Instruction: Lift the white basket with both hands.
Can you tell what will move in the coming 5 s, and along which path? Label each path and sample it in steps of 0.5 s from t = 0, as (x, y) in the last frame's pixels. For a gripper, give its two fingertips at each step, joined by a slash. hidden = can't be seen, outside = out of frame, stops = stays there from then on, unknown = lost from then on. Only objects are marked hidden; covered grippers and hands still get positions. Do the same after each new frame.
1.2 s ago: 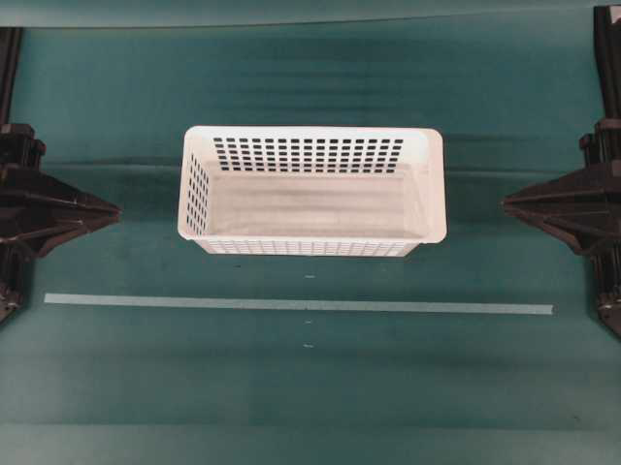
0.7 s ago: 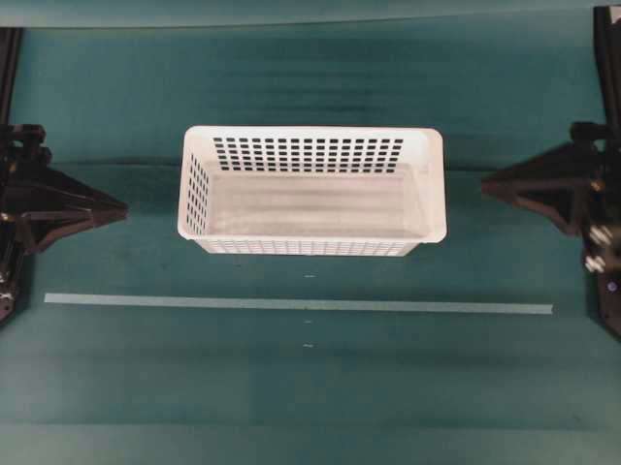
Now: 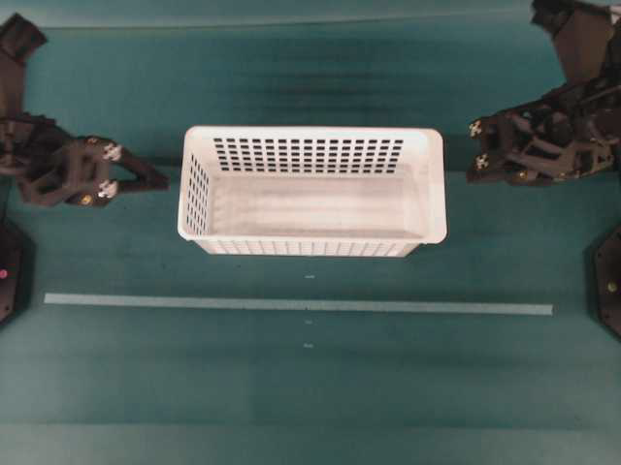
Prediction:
white perforated basket: (311, 190) (311, 190) (311, 190) (311, 190) (311, 190) (312, 190) (313, 189) (314, 189) (315, 185) (314, 185) (310, 211)
robot's left gripper: (173, 178)/(173, 178) (167, 177)/(167, 177) (172, 177)/(172, 177) (173, 174)/(194, 173) (166, 187)/(222, 184) (196, 201)/(252, 199) (202, 203)/(255, 201) (223, 202)/(229, 202) (222, 201)/(228, 201) (220, 195)/(226, 194) (213, 220)/(219, 220)
robot's right gripper: (466, 173)/(466, 173) (468, 169)/(469, 169) (443, 162)/(455, 160) (414, 166)/(477, 163) (403, 169)/(465, 170) (382, 198)/(441, 200) (379, 191)/(437, 195) (406, 195)/(417, 195) (405, 193)/(416, 194) (408, 188)/(419, 189) (404, 214)/(415, 214)

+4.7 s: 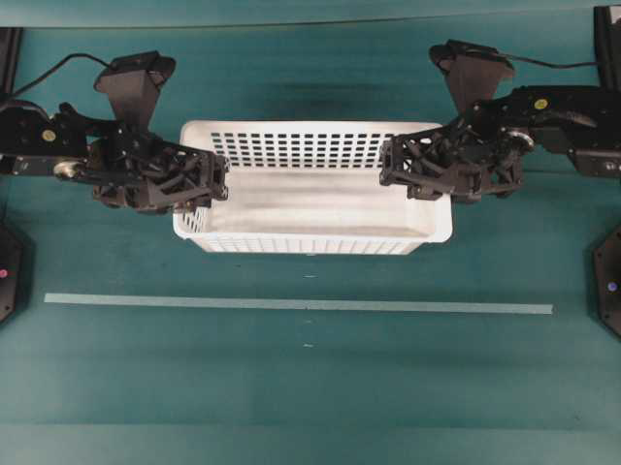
white perforated basket: (312, 187) (308, 228) (309, 257) (310, 276) (311, 282) (311, 286) stops
robot's left gripper: (218, 200)/(224, 200) (213, 239)/(219, 239) (212, 271)/(218, 271) (214, 291)/(221, 292) (214, 297)/(220, 298) (215, 299)/(221, 301) (213, 299)/(219, 301) (214, 300)/(221, 302) (194, 296)/(244, 307) (193, 291)/(243, 301) (164, 275)/(211, 283)
robot's right gripper: (407, 194)/(417, 195) (405, 238)/(416, 238) (404, 271)/(416, 271) (406, 287)/(417, 287) (407, 294)/(418, 294) (408, 298)/(419, 297) (404, 298)/(416, 297) (403, 298)/(417, 297) (377, 302)/(438, 296) (385, 285)/(447, 281) (416, 259)/(480, 256)

